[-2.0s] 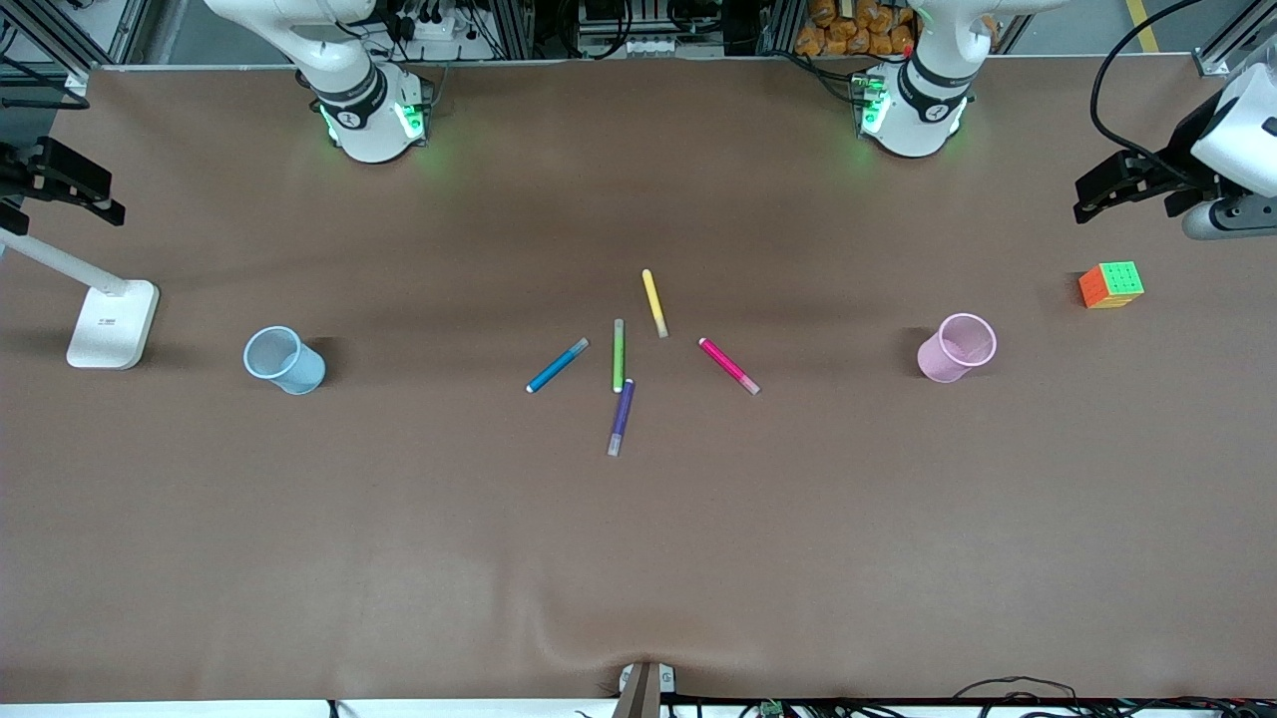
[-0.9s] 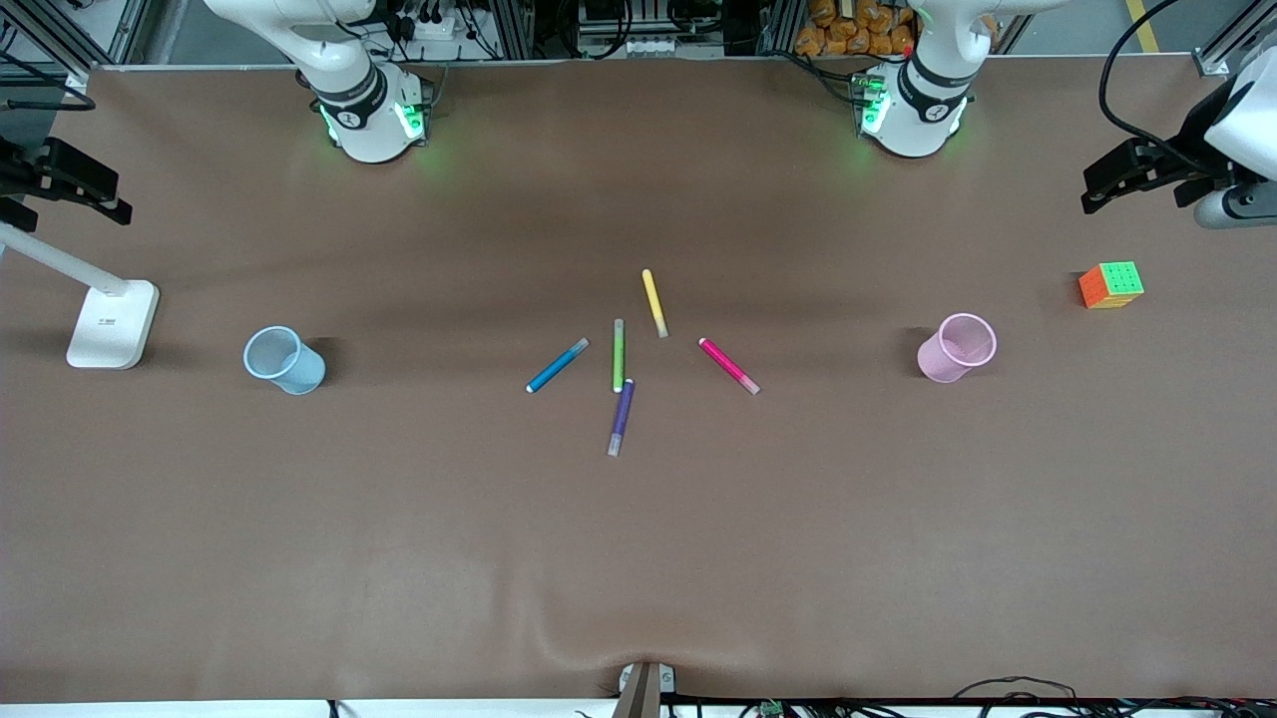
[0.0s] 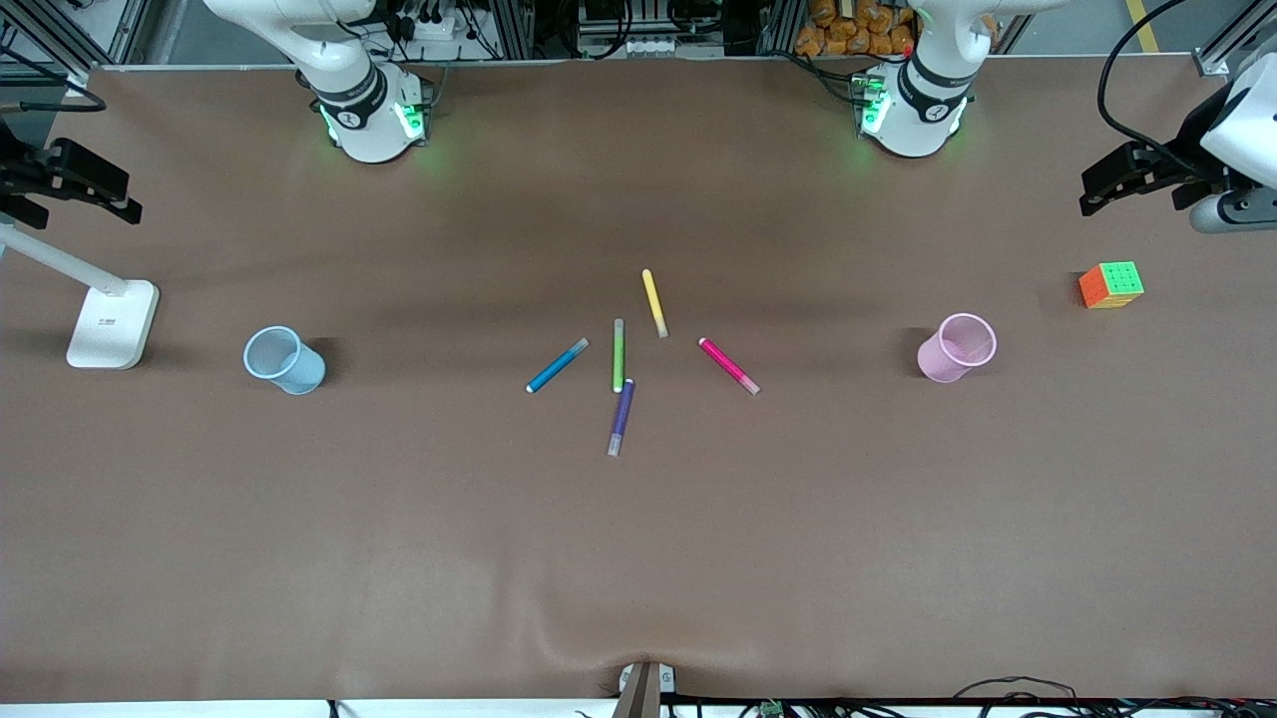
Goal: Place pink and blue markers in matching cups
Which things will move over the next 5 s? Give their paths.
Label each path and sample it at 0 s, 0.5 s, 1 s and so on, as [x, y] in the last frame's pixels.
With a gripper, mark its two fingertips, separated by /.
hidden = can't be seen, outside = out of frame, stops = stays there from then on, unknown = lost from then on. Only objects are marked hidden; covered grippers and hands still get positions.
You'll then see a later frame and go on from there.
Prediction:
robot's left gripper: [1089, 212]/[1175, 206] [1078, 218]/[1163, 213] [1029, 244]/[1109, 242] [980, 254]/[1057, 254] [954, 271]/[1027, 272] [946, 276]/[1016, 277] [933, 289]/[1000, 288] [879, 311]/[939, 297] [819, 344]/[870, 317] [787, 363]/[831, 331] [749, 378]/[788, 343]
robot's right gripper: [49, 221]/[136, 216] [50, 219]/[137, 214] [49, 219]/[135, 214] [52, 223]/[138, 218] [66, 235]/[149, 231] [67, 236]/[150, 232] [76, 243]/[157, 238] [77, 243]/[158, 239] [94, 254]/[173, 250] [97, 255]/[175, 251] [139, 286]/[211, 283]

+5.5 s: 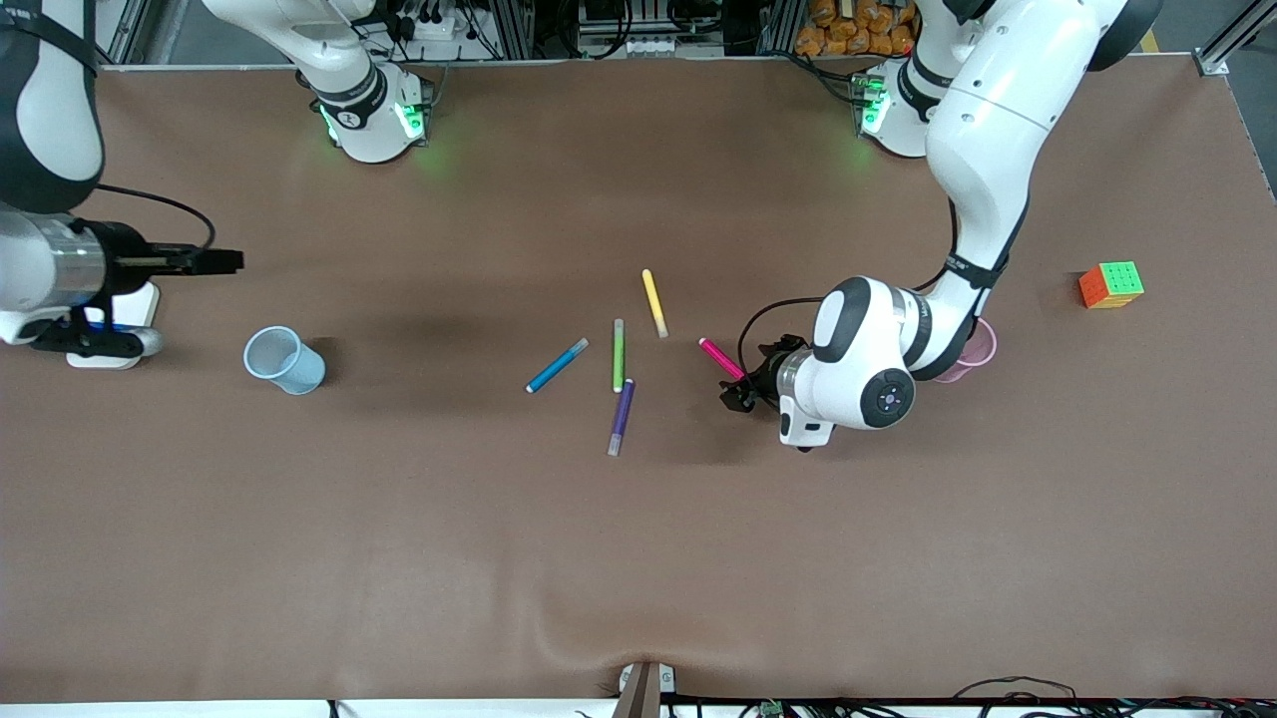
pink marker: [728, 365] [728, 365] [725, 368] [736, 371] [803, 364] [883, 355] [953, 364] [1017, 376] [1005, 363] [996, 347] [989, 348]
blue marker: [557, 365] [557, 365] [557, 365] [557, 365] [557, 365] [557, 365] [557, 365] [557, 365] [557, 367] [552, 361] [499, 355]
robot's left gripper: [725, 383]/[761, 349] [728, 394]/[757, 365] [734, 389]/[746, 376] [745, 387]/[751, 380] [827, 388]/[835, 380] [904, 376]/[913, 369] [1021, 384]/[1032, 378] [1037, 399]/[1048, 393] [1020, 377]/[1029, 372] [1009, 363]/[1018, 358] [1003, 360]/[1012, 355]
robot's right gripper: [171, 254]/[238, 258] [236, 244]/[296, 261] [275, 236]/[330, 260] [308, 248]/[355, 280] [356, 255]/[397, 294] [449, 278]/[484, 316] [525, 315]/[554, 350] [563, 319]/[586, 355] [573, 330]/[590, 359] [582, 343]/[586, 350] [572, 330]/[577, 337]

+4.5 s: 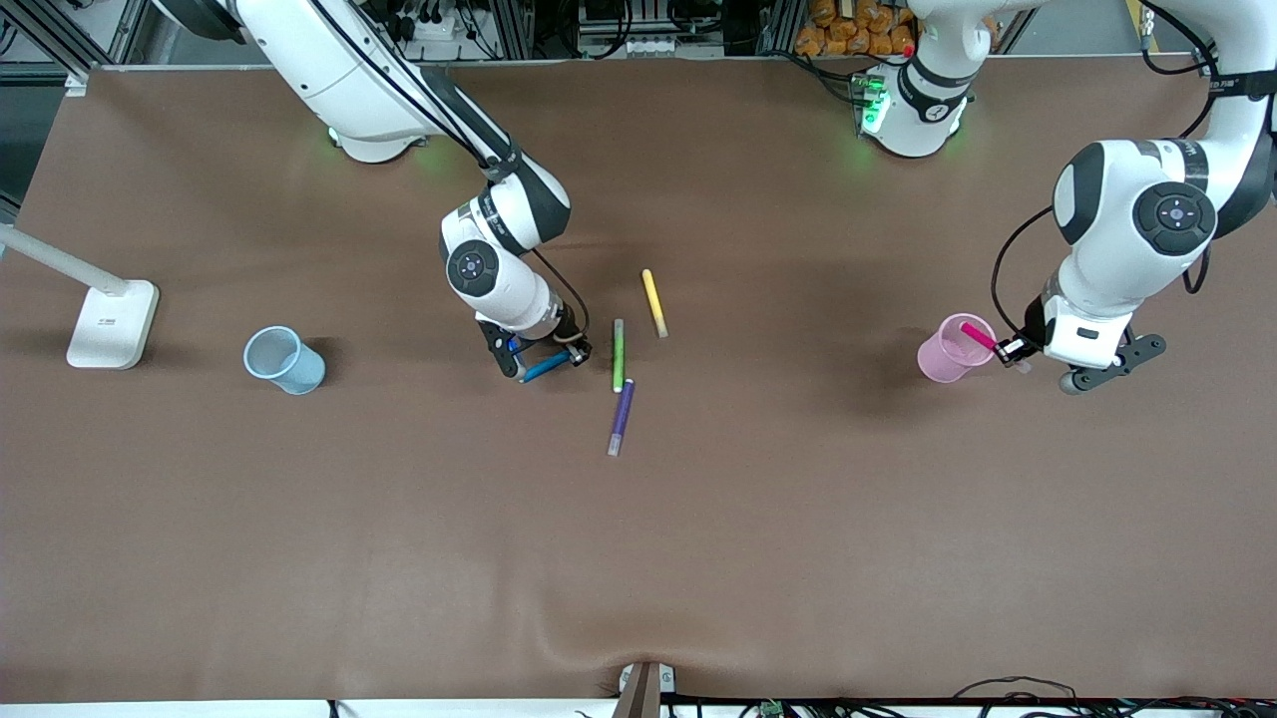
pink marker: [996, 347] [989, 348] [982, 349] [977, 351] stops
blue marker: [553, 361] [500, 355] [446, 349] [384, 336] [322, 324] [291, 315] [285, 316] [280, 322] [282, 329] [284, 336] [284, 343]
robot's left gripper: [1009, 363]/[1018, 358] [1003, 360]/[1012, 355] [996, 364]/[1005, 359] [989, 367]/[1007, 358] [985, 367]/[1036, 341] [1003, 349]/[1065, 324] [1016, 321]/[1085, 298] [1046, 298]/[1120, 278] [1061, 287]/[1139, 267] [1065, 281]/[1146, 262] [1069, 275]/[1155, 261]
robot's right gripper: [582, 343]/[586, 350] [573, 331]/[577, 338] [502, 314]/[507, 322] [384, 296]/[390, 304] [333, 287]/[338, 294] [304, 270]/[309, 277] [300, 275]/[304, 281] [292, 281]/[296, 287] [296, 288]/[300, 294] [295, 295]/[298, 300] [293, 297]/[300, 306]

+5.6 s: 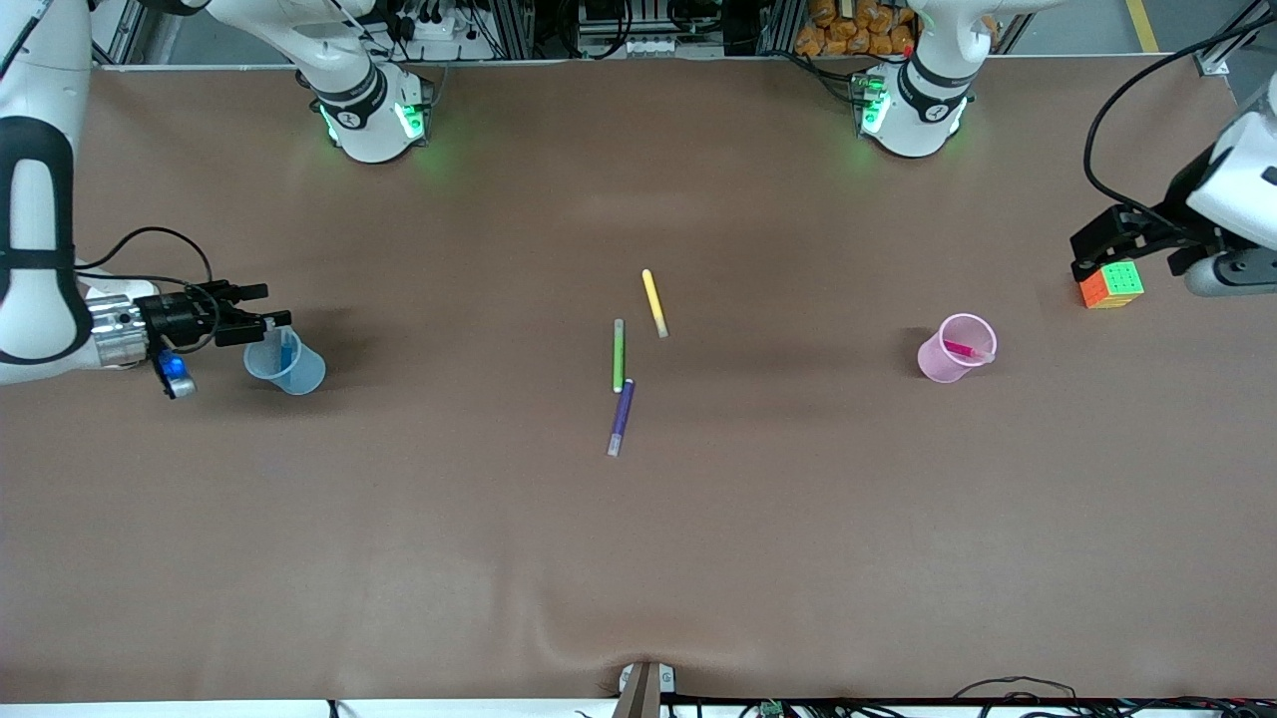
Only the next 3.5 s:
robot's left gripper: [1083, 277]/[1173, 271] [1084, 251]/[1174, 244] [1093, 254]/[1183, 246] [1093, 257]/[1182, 248] [1098, 252]/[1187, 243] [1109, 237]/[1199, 228] stops
robot's right gripper: [269, 290]/[290, 315] [238, 300]/[264, 319] [155, 296]/[202, 307] [107, 285]/[166, 283] [30, 241]/[105, 237] [57, 218]/[128, 218] [70, 212]/[139, 219] [80, 215]/[164, 223]

